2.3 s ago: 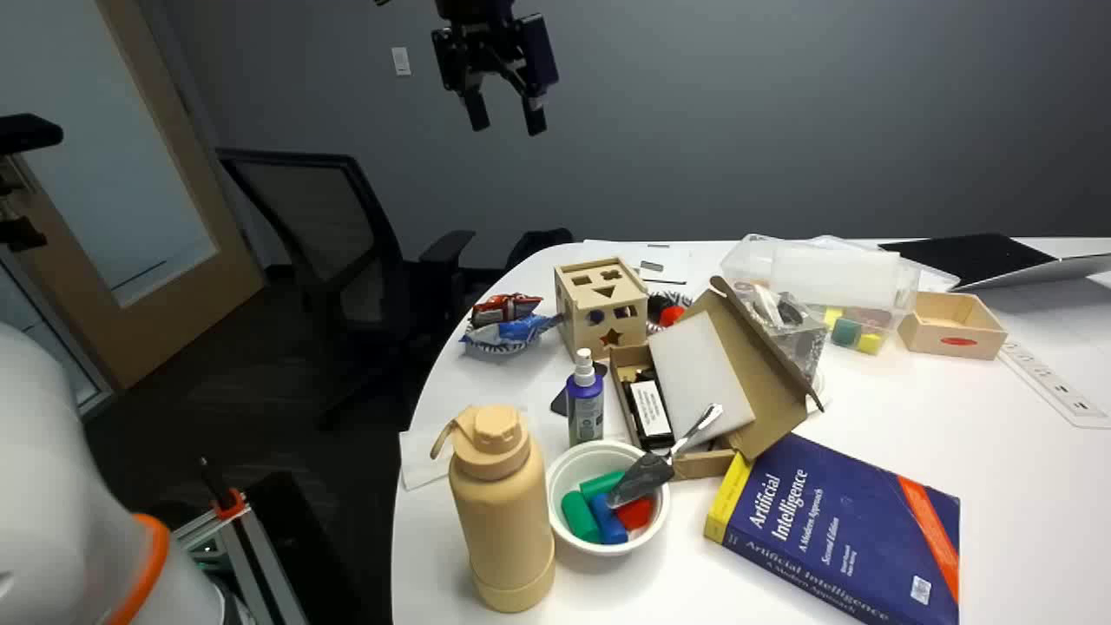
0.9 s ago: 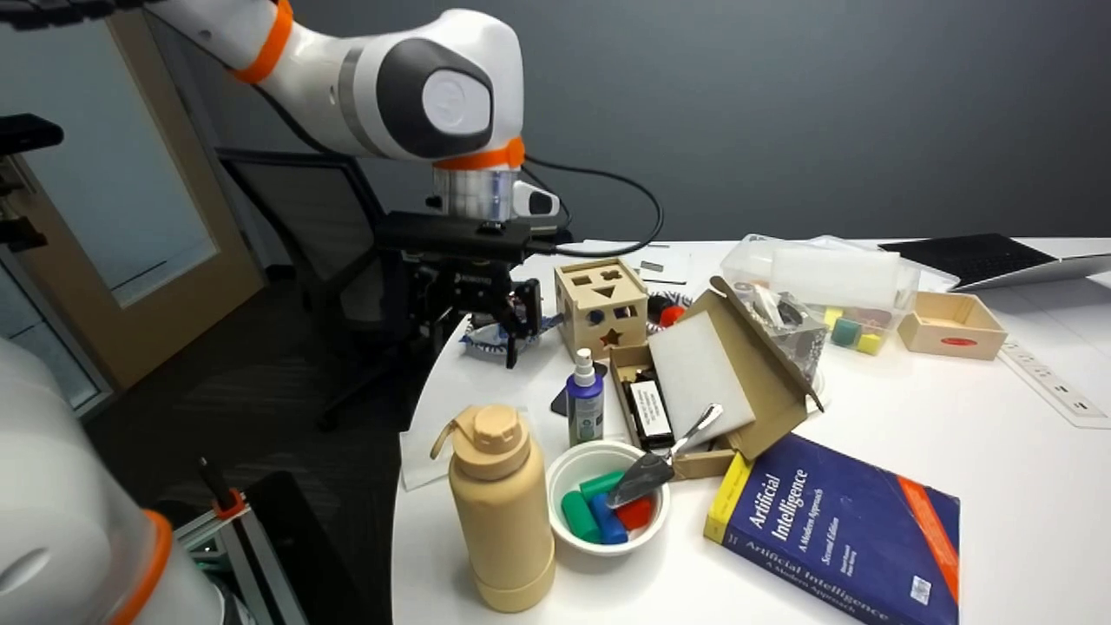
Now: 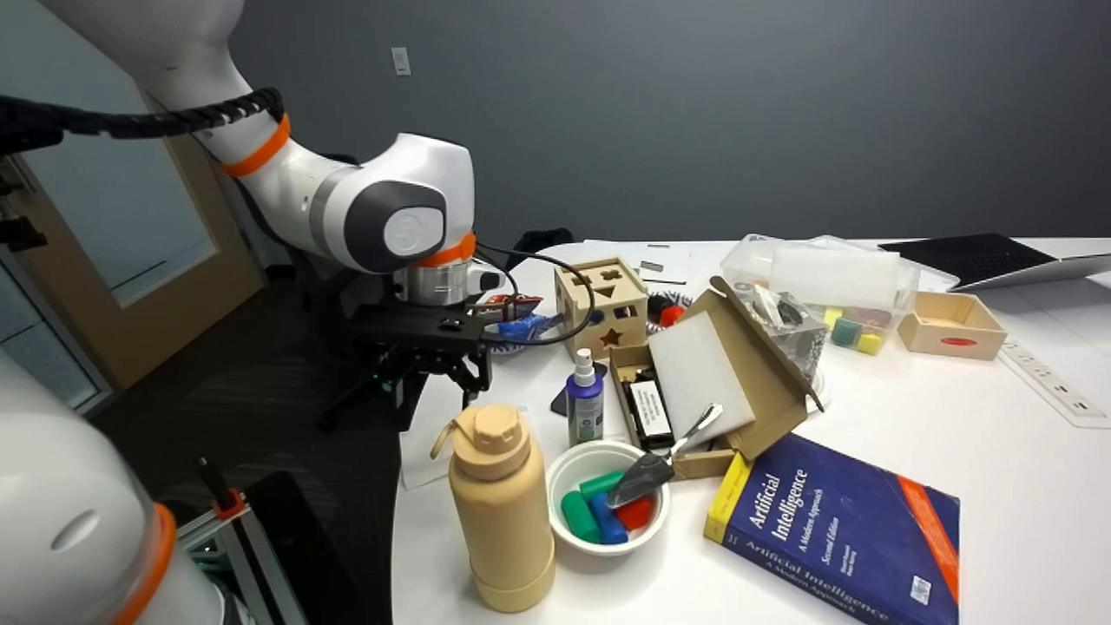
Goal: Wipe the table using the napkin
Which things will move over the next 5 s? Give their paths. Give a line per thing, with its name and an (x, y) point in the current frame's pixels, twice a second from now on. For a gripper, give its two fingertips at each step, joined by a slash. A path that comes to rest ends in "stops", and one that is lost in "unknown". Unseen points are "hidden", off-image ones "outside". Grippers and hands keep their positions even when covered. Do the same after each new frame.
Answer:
white paper napkin: (464, 448) (464, 448) (464, 448) (464, 448) (464, 448) (467, 447) (469, 445) (463, 436) (460, 417) (475, 413) (496, 415)
gripper: (465, 412)/(401, 406) (455, 429)/(393, 427) (460, 427)/(402, 430) (486, 421)/(430, 432) (483, 438)/(444, 447) (470, 447)/(464, 448) (469, 446)/(468, 446) (457, 428)/(456, 428) (449, 410)/(448, 410) (487, 375)/(486, 375) (533, 409)/(532, 409)

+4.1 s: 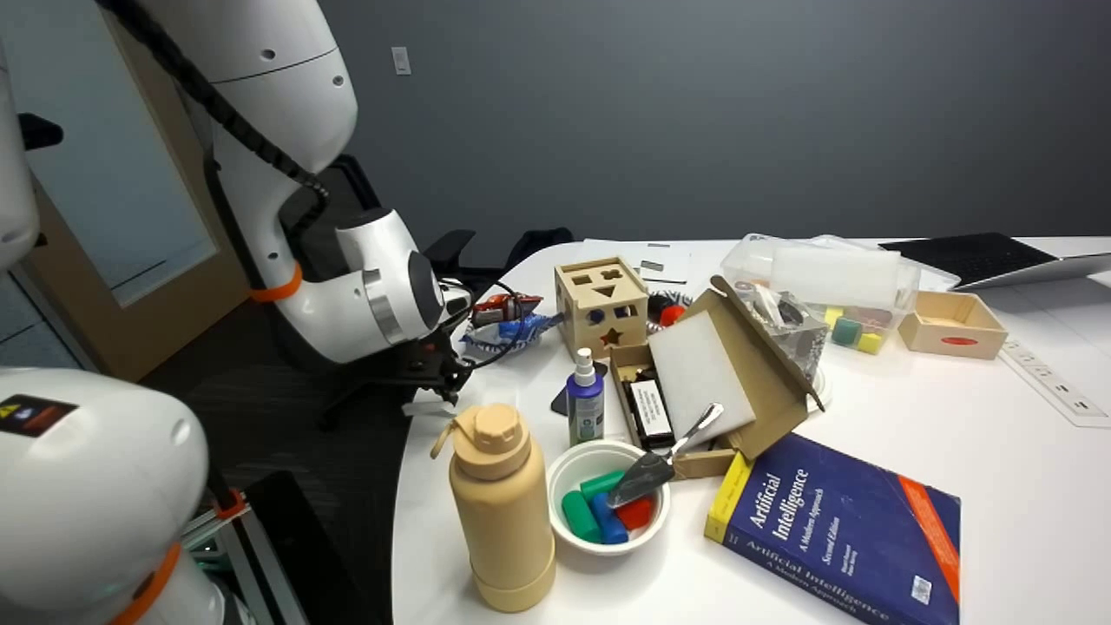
white paper napkin: (460, 411) (481, 413) (502, 415) (501, 419) (459, 425) (449, 419) (497, 406) (519, 421) (503, 444) (459, 463) (441, 436)
gripper: (452, 401)/(451, 401) (506, 373)/(505, 373) (532, 414)/(531, 414) (479, 448)/(479, 448) (423, 438)/(422, 437) (437, 408)/(436, 408) (494, 401)/(493, 401) (530, 420)/(529, 420) (514, 467)/(513, 467) (457, 463)/(456, 463) (437, 430)/(436, 429)

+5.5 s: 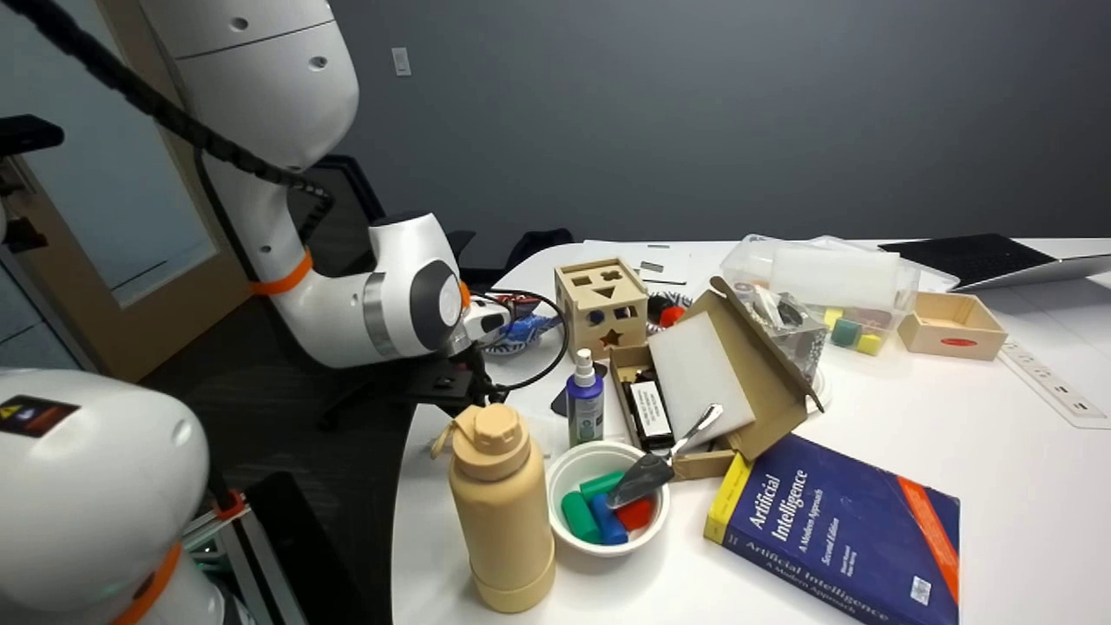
white paper napkin: (495, 429) (529, 440) (530, 468) (511, 502) (482, 514) (458, 498) (452, 480) (474, 468) (495, 456) (452, 449) (431, 431)
gripper: (483, 433)/(482, 433) (528, 447)/(527, 447) (540, 478)/(539, 478) (525, 515)/(524, 515) (485, 515)/(484, 515) (458, 503)/(457, 503) (446, 473)/(445, 473) (474, 451)/(473, 451) (480, 461)/(479, 461) (435, 451)/(434, 451) (422, 429)/(421, 429)

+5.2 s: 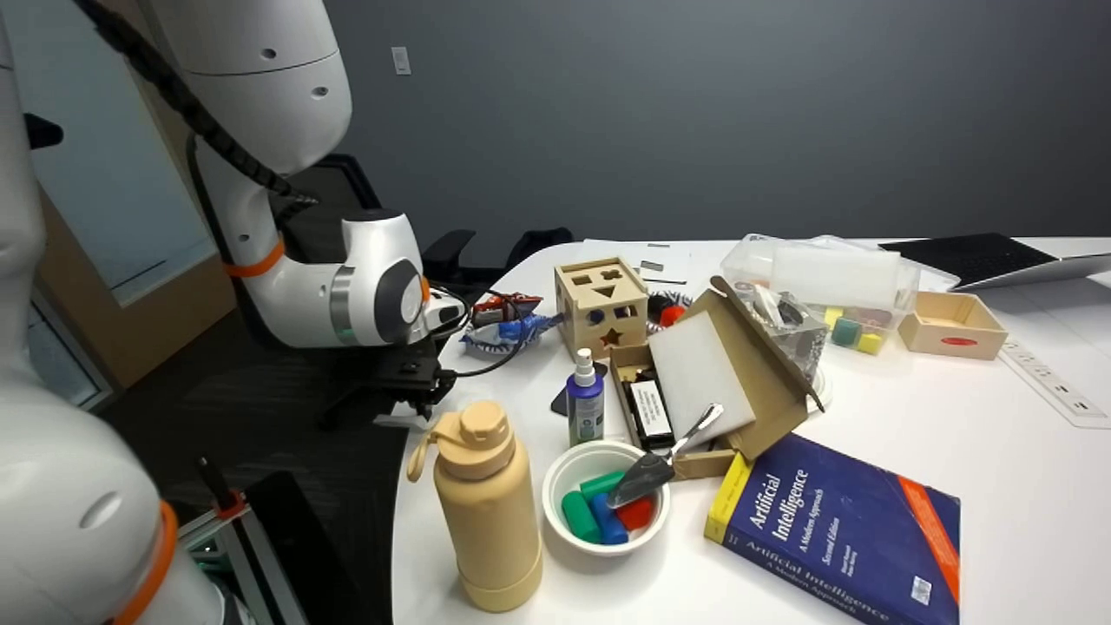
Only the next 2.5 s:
white paper napkin: (434, 420) (466, 394) (509, 398) (525, 403) (547, 419) (542, 433)
gripper: (426, 416)/(425, 416) (457, 387)/(456, 387) (500, 402)/(499, 402) (518, 406)/(517, 406) (553, 416)/(552, 416) (550, 433)/(525, 436)

